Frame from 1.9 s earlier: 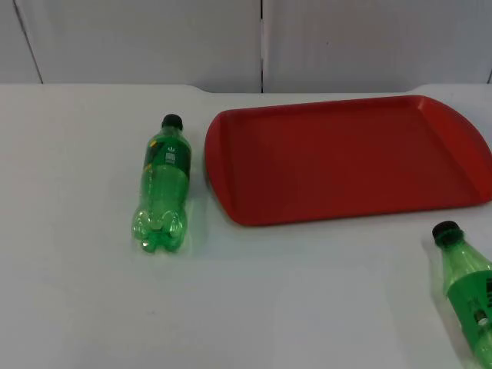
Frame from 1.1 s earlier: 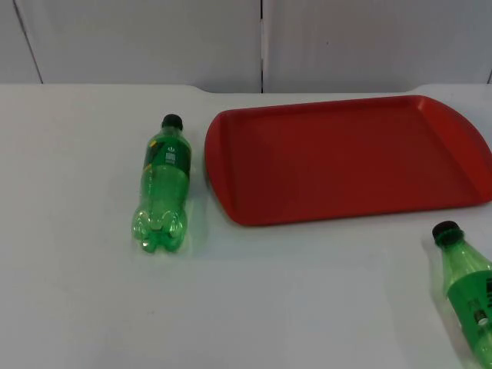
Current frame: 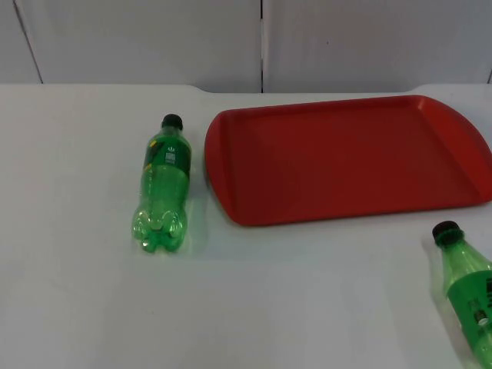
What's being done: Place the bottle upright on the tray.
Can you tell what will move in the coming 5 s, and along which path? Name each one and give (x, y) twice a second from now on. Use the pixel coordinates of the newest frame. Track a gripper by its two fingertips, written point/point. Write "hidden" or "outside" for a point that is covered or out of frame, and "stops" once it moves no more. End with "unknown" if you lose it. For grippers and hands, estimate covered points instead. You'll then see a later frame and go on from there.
left gripper: outside outside outside outside outside outside (112, 121)/(194, 111) (122, 161)/(200, 152) (122, 173)/(199, 167) (127, 172)/(195, 170) (134, 170)/(191, 172)

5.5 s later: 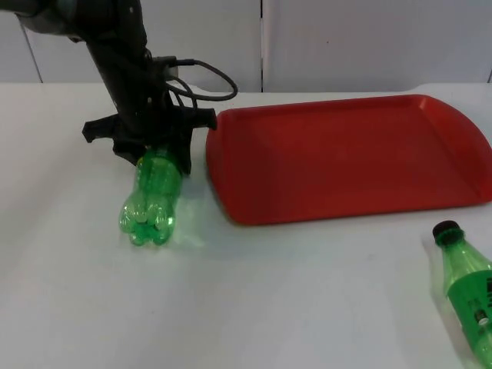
green plastic soda bottle: (157, 181) hidden hidden hidden hidden (239, 5) (279, 17) (319, 28) (341, 43) (335, 60) (329, 68)
left gripper: (141, 168)/(188, 174) outside outside outside outside outside outside outside (336, 8)/(378, 12) (330, 25)/(370, 33) (320, 35)/(366, 43)

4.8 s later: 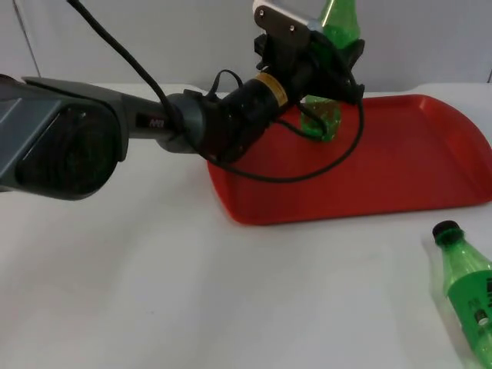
left gripper: (324, 34)/(364, 41) (315, 37)/(371, 46) (310, 40)/(375, 51) (304, 44)/(374, 57) (293, 43)/(363, 58) (279, 33)/(346, 46) (264, 22)/(330, 35) (256, 15)/(321, 28) outside outside outside

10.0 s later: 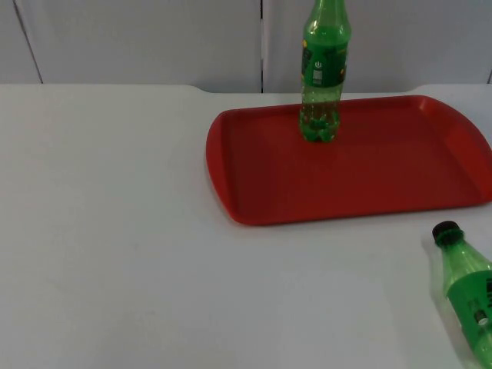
right gripper: outside outside outside outside outside outside outside outside (433, 308)/(490, 298) (439, 325)/(490, 315) (450, 323)/(490, 314)

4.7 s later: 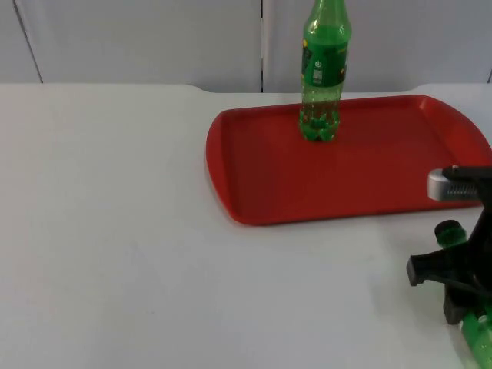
green plastic soda bottle: (477, 299) (476, 298) (473, 296) (449, 202) (430, 55) (385, 15) (347, 27) (312, 37) (291, 86) (291, 100) (294, 100)
right gripper: (451, 324)/(490, 314) (450, 323)/(490, 314) (446, 319)/(490, 309) (416, 190)/(473, 183) outside outside (317, 0)/(367, 0) (282, 1)/(332, 0) (260, 63)/(308, 58) (259, 82)/(307, 77) (248, 85)/(317, 75)

